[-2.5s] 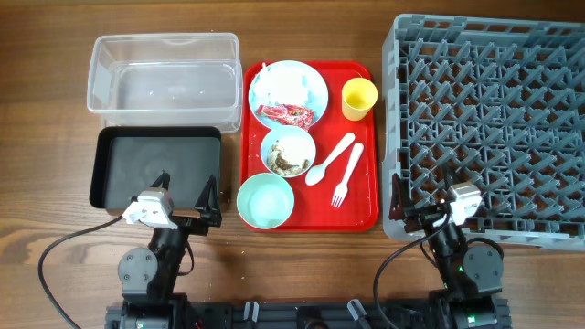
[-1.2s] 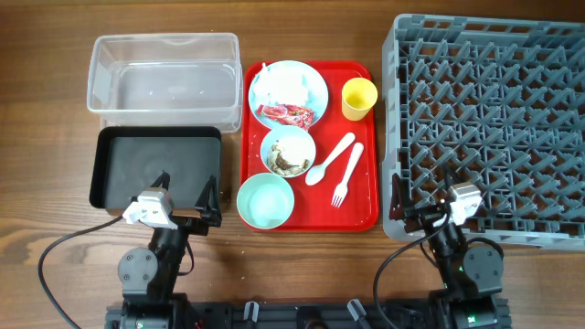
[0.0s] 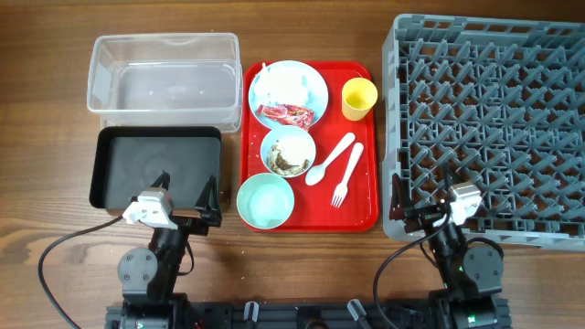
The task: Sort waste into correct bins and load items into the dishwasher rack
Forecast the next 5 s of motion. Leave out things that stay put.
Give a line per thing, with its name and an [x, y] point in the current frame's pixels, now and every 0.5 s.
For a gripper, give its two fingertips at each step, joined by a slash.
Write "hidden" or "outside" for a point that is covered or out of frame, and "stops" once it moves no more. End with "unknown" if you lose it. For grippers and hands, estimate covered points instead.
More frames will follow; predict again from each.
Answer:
robot's left gripper: [168, 174]/[211, 177] [168, 174]/[211, 177] [168, 174]/[211, 177] [166, 167]/[211, 173] [148, 152]/[201, 161] [148, 104]/[202, 108] [235, 79]/[281, 85] [285, 82]/[325, 97] [279, 74]/[315, 92] [272, 77]/[307, 94] [271, 94]/[304, 109]
robot's right gripper: [396, 175]/[442, 165] [396, 175]/[442, 165] [396, 175]/[442, 165] [394, 175]/[442, 158] [405, 171]/[461, 146] [399, 142]/[453, 117] [388, 132]/[437, 116] [385, 135]/[433, 122] [384, 137]/[431, 125] stops

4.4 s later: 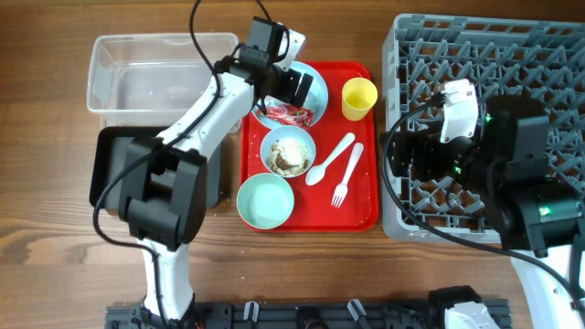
crumpled white napkin: [281, 86] [284, 86] [289, 73] [283, 42] [210, 76] [192, 93] stops
robot's left gripper: [272, 73]/[307, 89] [270, 91]/[304, 108] [289, 103]/[289, 103] [277, 53]/[277, 53] [189, 64]/[200, 63] [189, 66]/[233, 64] [265, 80]/[302, 101] [271, 96]/[304, 114] [272, 99]/[305, 118] [282, 88]/[306, 103] [272, 79]/[302, 93]

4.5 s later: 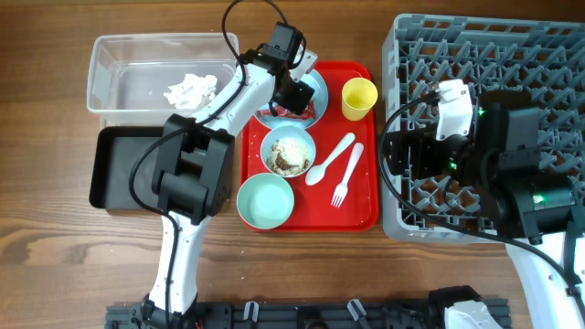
red snack wrapper: [288, 111] [289, 110] [290, 110] [291, 109] [290, 108] [290, 107] [290, 104] [290, 102] [281, 100] [234, 76] [199, 80]
robot's left gripper: [282, 88]/[306, 103] [272, 79]/[302, 93] [276, 99]/[306, 114] [294, 102]/[294, 102] [285, 94]/[290, 96] [281, 83]/[313, 103] [282, 94]/[311, 116] [287, 96]/[306, 111] [290, 102]/[290, 102] [243, 45]/[244, 45] [182, 80]/[217, 72]

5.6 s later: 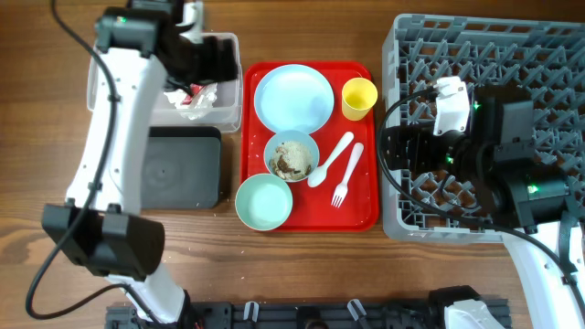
light blue bowl: [292, 155] [292, 155] [292, 155] [292, 155] [292, 155] [287, 151] [280, 145] [267, 141] [224, 150] [181, 158] [171, 153]
rice and food scraps: [292, 160] [292, 160] [292, 160] hidden hidden hidden hidden [264, 149] [215, 165] [165, 181] [155, 183]
white plastic spoon: [329, 160] [329, 160] [329, 160] [329, 160] [325, 172] stops
robot's left gripper: [198, 80]/[241, 73] [290, 125]/[328, 129] [310, 149]/[339, 155] [311, 158]/[327, 161] [312, 166]/[320, 167] [317, 158]/[317, 158] [324, 158]/[324, 158] [285, 137]/[285, 137] [213, 134]/[213, 134] [180, 141]/[180, 141] [168, 135]/[168, 135]
robot's right gripper: [378, 134]/[423, 127] [425, 135]/[478, 137] [432, 142]/[484, 150] [429, 142]/[480, 151] stops

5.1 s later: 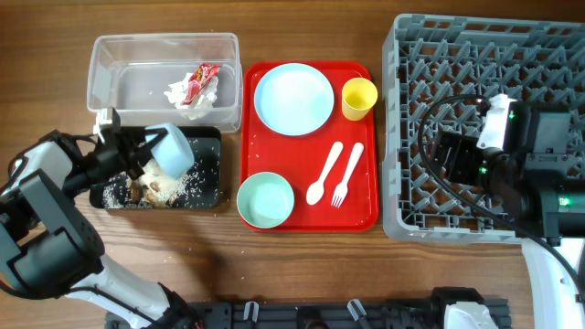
light blue bowl: [171, 151] [172, 146] [178, 144] [221, 148] [264, 151] [299, 154] [300, 155] [300, 155] [300, 155] [300, 155] [302, 149]
robot's left gripper: [166, 131]/[166, 131] [163, 127]/[163, 127] [172, 122]/[172, 122] [271, 116]/[271, 116] [327, 156]/[327, 156] [315, 154]/[330, 157] [293, 132]/[328, 136] [209, 118]/[261, 113] [155, 114]/[205, 96] stops
robot's right gripper: [429, 144]/[480, 154] [429, 144]/[480, 154] [429, 144]/[480, 154] [427, 143]/[478, 152] [426, 143]/[476, 152] [424, 139]/[473, 148] [416, 133]/[464, 139] [352, 139]/[389, 141] [324, 148]/[347, 150] [322, 151]/[326, 151] [323, 152]/[323, 152]

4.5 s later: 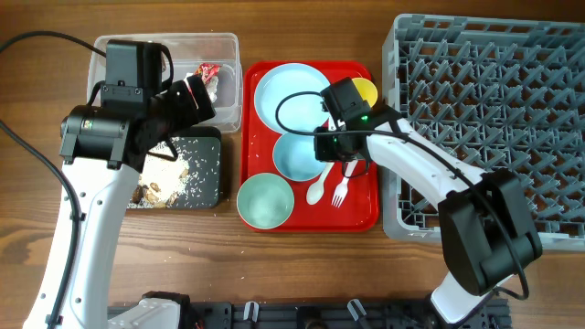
light blue bowl: [300, 155] [302, 149] [305, 142] [335, 135] [369, 122] [376, 119] [392, 111] [425, 83] [457, 41] [463, 30] [453, 35]
robot's right gripper: [322, 151]/[326, 151] [323, 152]/[323, 152] [336, 138]/[336, 138] [371, 134]/[372, 134] [409, 123]/[410, 123] [409, 123]/[410, 123] [428, 117]/[428, 117] [458, 102]/[458, 102] [491, 48]/[492, 48] [479, 30]/[479, 30] [462, 40]/[462, 40]

